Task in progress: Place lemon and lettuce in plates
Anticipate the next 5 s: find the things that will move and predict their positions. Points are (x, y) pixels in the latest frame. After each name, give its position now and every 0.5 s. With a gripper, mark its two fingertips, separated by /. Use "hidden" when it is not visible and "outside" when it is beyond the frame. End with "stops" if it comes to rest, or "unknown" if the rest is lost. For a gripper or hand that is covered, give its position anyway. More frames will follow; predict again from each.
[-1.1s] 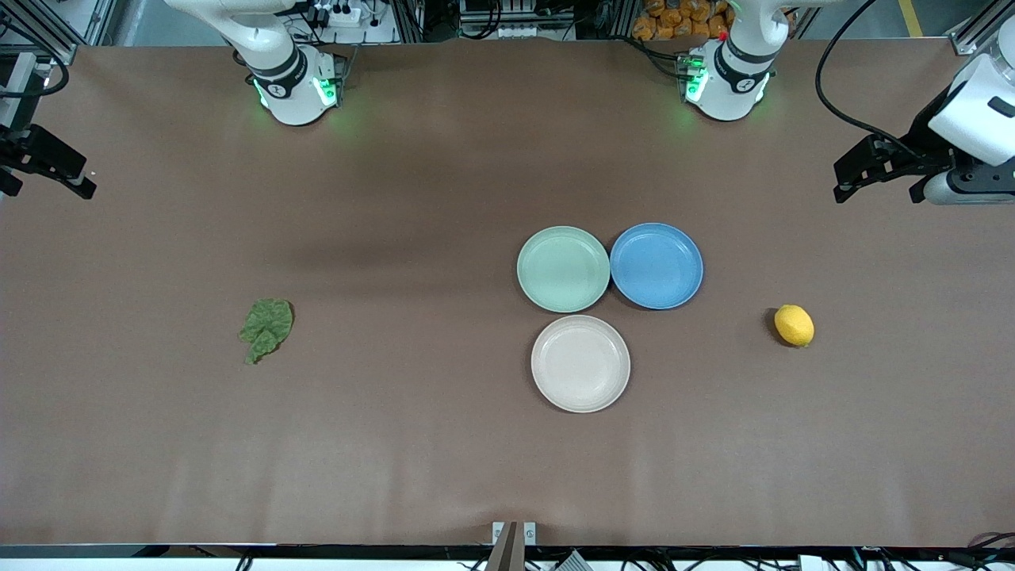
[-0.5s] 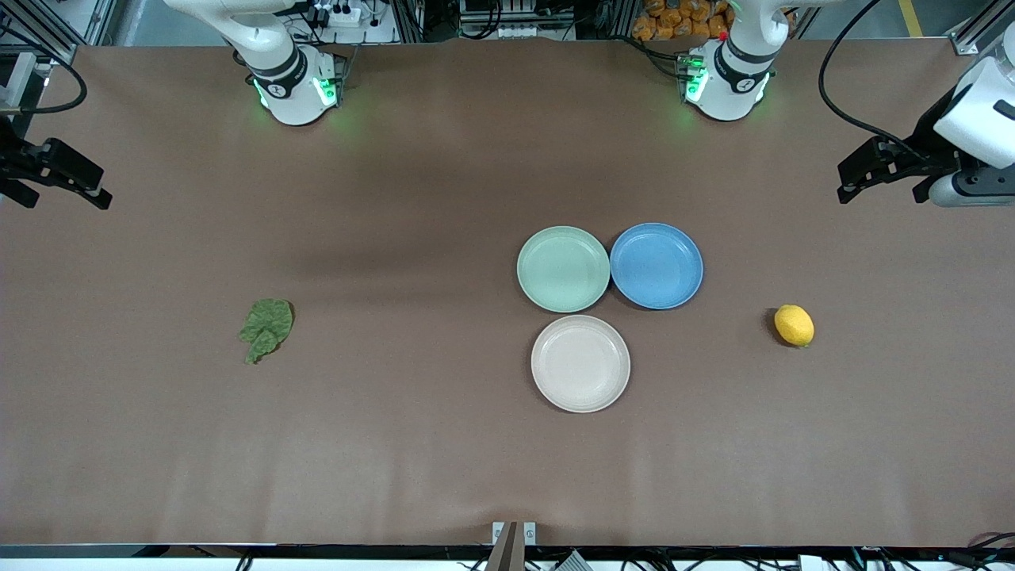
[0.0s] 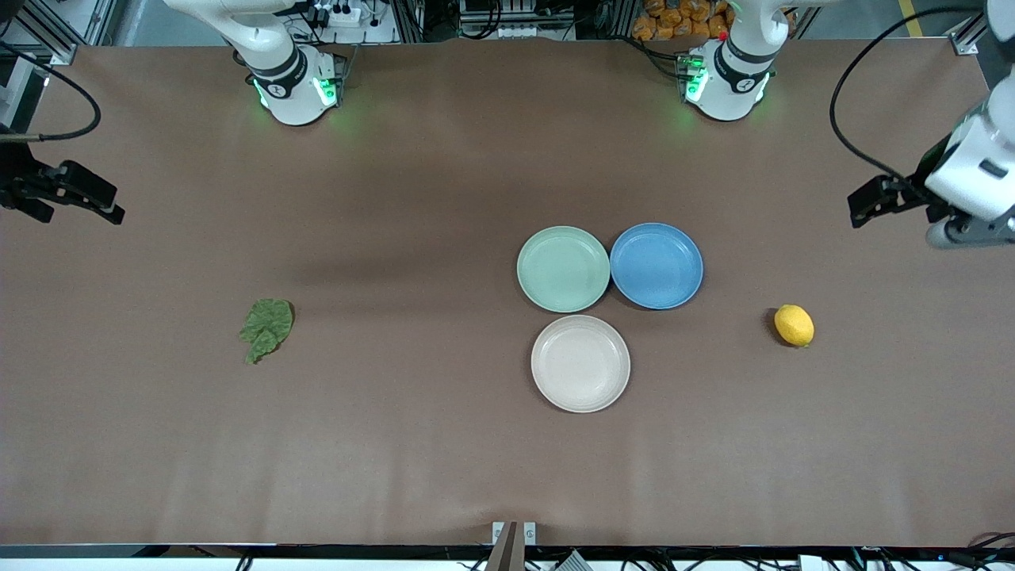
green lettuce leaf: (266, 328) (266, 328) (266, 328) (266, 328) (270, 328) (313, 326) (356, 324) (411, 311) (475, 287) (539, 263) (563, 254)
yellow lemon: (795, 325) (795, 325) (795, 325) (795, 325) (794, 325) (793, 326) (792, 326) (769, 332) (729, 341) (688, 350) (648, 356)
robot's left gripper: (856, 223)/(925, 217) (854, 248)/(917, 240) (847, 279)/(903, 268) (827, 315)/(876, 303) (796, 330)/(836, 314) (778, 334)/(816, 319) (773, 334)/(808, 320) (776, 334)/(802, 324) (750, 362)/(777, 351) (687, 363)/(715, 353) (610, 354)/(638, 347)
robot's right gripper: (53, 217)/(118, 218) (101, 250)/(159, 252) (190, 328)/(235, 330) (227, 347)/(262, 350) (244, 345)/(258, 346) (251, 347)/(252, 347) (314, 343)/(315, 343) (428, 319)/(429, 320) (535, 276)/(536, 276) (552, 255)/(555, 257) (533, 256)/(563, 274)

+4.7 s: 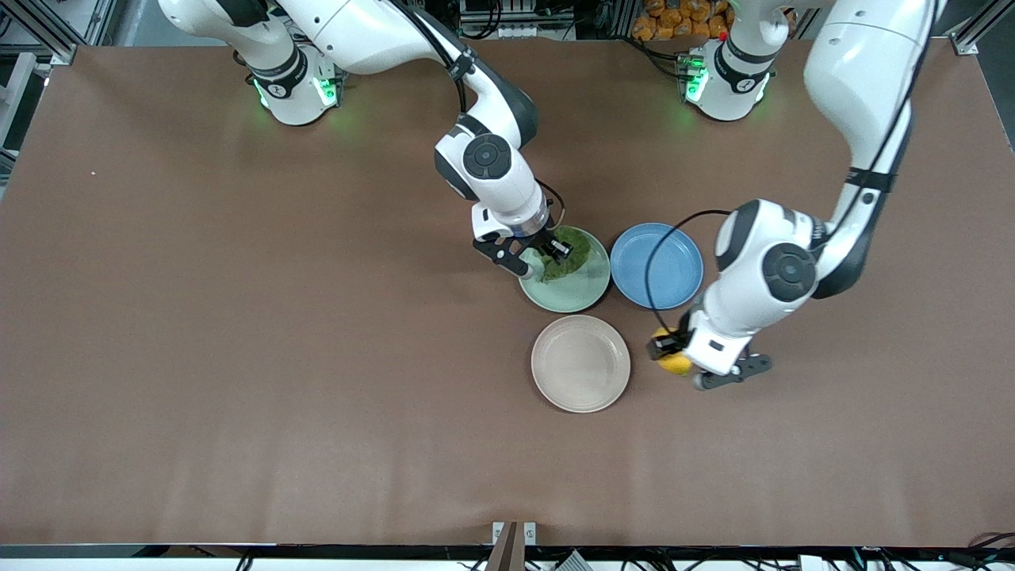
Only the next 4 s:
yellow lemon: (672, 354) (632, 357) (591, 360) (578, 357) stops
robot's left gripper: (655, 355)/(683, 347) (585, 358)/(613, 352) (563, 357)/(594, 351) (605, 381)/(645, 370) (697, 384)/(738, 365) (750, 332)/(797, 317) (793, 283)/(843, 271) (845, 247)/(908, 238) (846, 194)/(916, 193)
robot's right gripper: (546, 253)/(560, 261) (503, 252)/(543, 273) (381, 227)/(433, 244) (215, 222)/(269, 237) (127, 224)/(186, 234) (66, 203)/(135, 209) (61, 210)/(133, 213) (76, 212)/(147, 214) (77, 201)/(146, 202)

